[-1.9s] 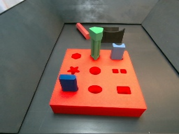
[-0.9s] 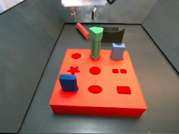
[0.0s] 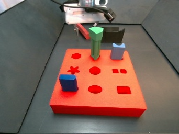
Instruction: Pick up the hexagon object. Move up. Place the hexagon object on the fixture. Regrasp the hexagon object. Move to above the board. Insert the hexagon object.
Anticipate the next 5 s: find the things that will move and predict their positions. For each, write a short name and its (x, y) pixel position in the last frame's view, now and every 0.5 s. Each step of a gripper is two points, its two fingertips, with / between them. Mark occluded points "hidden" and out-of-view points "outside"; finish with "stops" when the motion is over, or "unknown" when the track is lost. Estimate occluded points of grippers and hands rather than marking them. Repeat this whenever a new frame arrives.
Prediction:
red hexagonal peg: (83, 31) (83, 31) (82, 31) (83, 29) (83, 22) (83, 13) (83, 2) (88, 2) (97, 6) (106, 10) (114, 8)
gripper: (93, 34)/(79, 36) (89, 36)/(83, 37) (89, 36)/(83, 37) (90, 35)/(84, 36) (90, 27)/(84, 28) (91, 17)/(84, 18) (91, 6)/(83, 7) (93, 4)/(85, 5) (104, 12)/(95, 13) (112, 17)/(104, 17) (121, 13)/(113, 14)

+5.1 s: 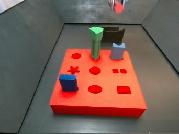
red hexagonal peg: (115, 6) (113, 5) (111, 7) (111, 9) (110, 18) (110, 25) (109, 30) stops
gripper: (122, 9)/(113, 10) (120, 6)/(110, 6) (120, 6)/(110, 6) (120, 6)/(110, 5) (118, 17)/(109, 17) (116, 28)/(108, 28) (124, 21)/(105, 21) (127, 6)/(106, 5) outside outside outside

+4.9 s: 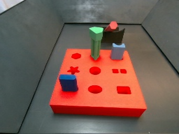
red hexagonal peg: (109, 30) (109, 30) (109, 30) (109, 30) (109, 30) (109, 30) (109, 30) (110, 28) (112, 20) (114, 5) (111, 0)
gripper: outside outside outside outside outside (126, 3)/(106, 2) (123, 18)/(104, 18) (118, 28)/(108, 29) (119, 18)/(110, 19) (121, 3)/(112, 3) outside

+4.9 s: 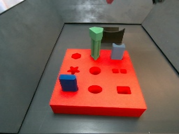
red hexagonal peg: (111, 0) hidden hidden (92, 0) (82, 1) (78, 5) (74, 13) (74, 23) (77, 31) (75, 34) (74, 35)
gripper: outside outside outside outside outside outside outside (85, 11)/(73, 8) (85, 27)/(74, 23) (83, 27)/(72, 24) (81, 28)/(70, 24)

